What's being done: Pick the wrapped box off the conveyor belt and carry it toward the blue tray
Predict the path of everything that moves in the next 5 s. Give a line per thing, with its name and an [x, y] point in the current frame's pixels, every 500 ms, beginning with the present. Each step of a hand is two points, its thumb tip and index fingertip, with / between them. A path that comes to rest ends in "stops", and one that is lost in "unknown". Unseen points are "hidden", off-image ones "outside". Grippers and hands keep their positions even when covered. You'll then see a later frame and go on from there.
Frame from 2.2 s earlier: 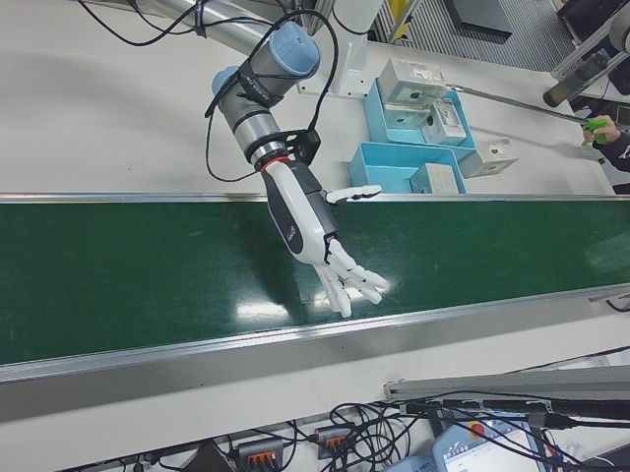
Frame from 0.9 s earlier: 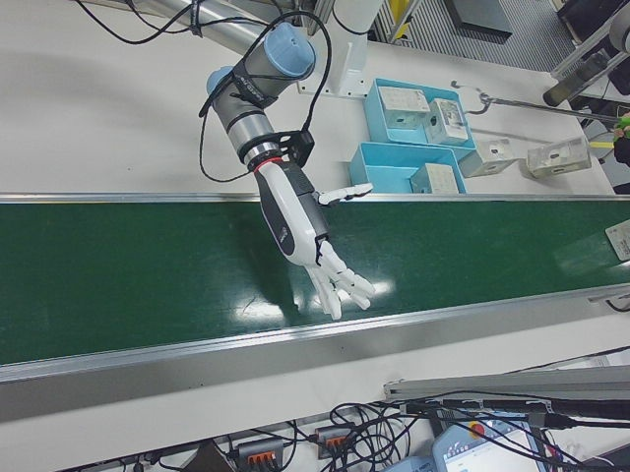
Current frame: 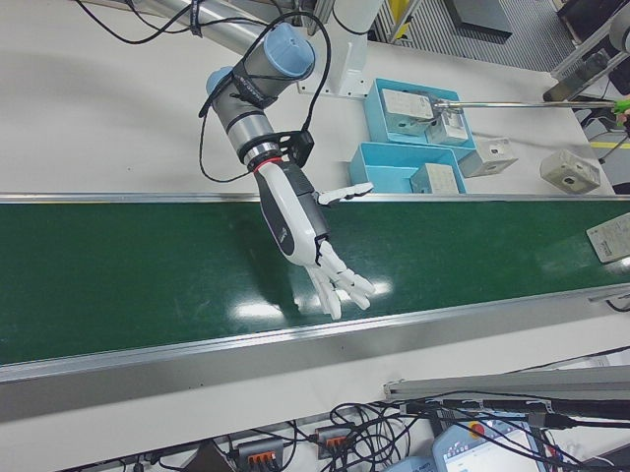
large plastic-wrapped box: [624, 234] [613, 234] [603, 233] [591, 233] [578, 234] [564, 235] [550, 236] [536, 237] [518, 238] [498, 239] [477, 240]
green-handled reacher tool: [522, 105] [535, 109] [549, 114] [553, 115] [545, 111] [541, 109] [547, 108] [553, 108] [543, 110] [518, 116] [493, 122]
blue plastic tray: [419, 118] [425, 120] [431, 121] [434, 122] [434, 122] [434, 122] [434, 122] [434, 122] [428, 122] [416, 121] [404, 120]
small white carton: [570, 171] [570, 171] [570, 171] [570, 171] [570, 171] [571, 172] [576, 174] [581, 177] stops
small white carton: [408, 111] [456, 114] [505, 117] [533, 119] stops
small white carton: [447, 125] [451, 126] [455, 126] [453, 126] [441, 125] [443, 125] [480, 130] [516, 135] [530, 137] [522, 135] [515, 133]
human hand: [623, 108]/[618, 118] outside outside outside outside outside outside outside outside outside [583, 123]/[581, 137]

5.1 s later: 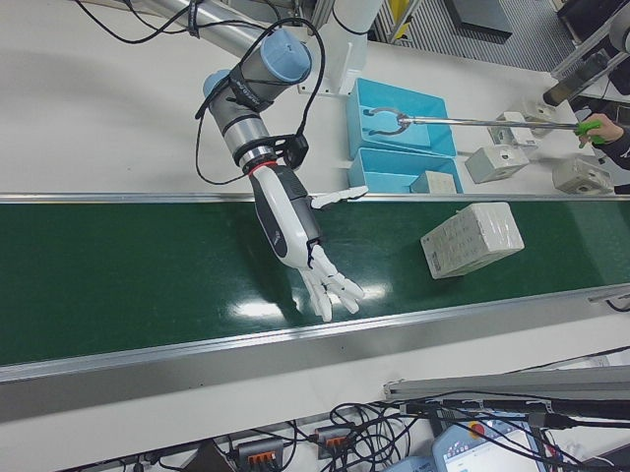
large plastic-wrapped box: [472, 240] [451, 241] [430, 242] [408, 243] [385, 242] [361, 242] [355, 241] [417, 204] [504, 151] [519, 126] [517, 125]
green-handled reacher tool: [487, 123] [502, 119] [516, 116] [529, 112] [509, 99] [489, 87] [482, 84] stops
small white carton: [533, 119] [533, 119] [533, 119] [533, 119] [534, 118] [536, 116] [575, 111] [582, 114] [569, 121] [575, 126] [574, 127]
white five-fingered robot hand: [367, 189]/[363, 294] [365, 191]/[361, 296] [363, 193]/[359, 297] [361, 196]/[357, 299] [348, 201]/[356, 292] [335, 207]/[354, 284] [335, 209]/[354, 280] [386, 178]/[418, 242] [457, 132]/[508, 188] [482, 110]/[523, 159] [484, 106]/[524, 160]
human hand: [583, 123]/[581, 137] [591, 121]/[589, 134] [599, 119]/[597, 132] [606, 117]/[603, 129] [580, 124]/[578, 121] [555, 131]/[552, 112] [565, 135]/[559, 115] [567, 141]/[561, 124] [560, 146]/[554, 135] stops

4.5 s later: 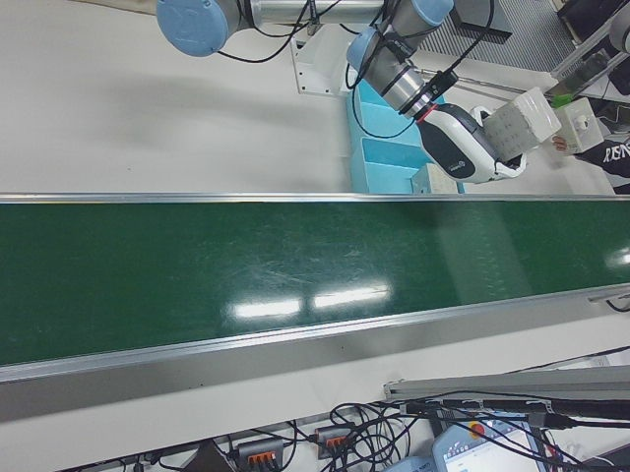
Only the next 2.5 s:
large plastic-wrapped box: [520, 125] [517, 125] [514, 125] [496, 133] [478, 142] [461, 149]
white five-fingered robot hand: [483, 109]/[524, 157] [484, 106]/[524, 160] [485, 103]/[525, 162] [490, 99]/[525, 155] [495, 94]/[526, 149] [499, 90]/[527, 143]

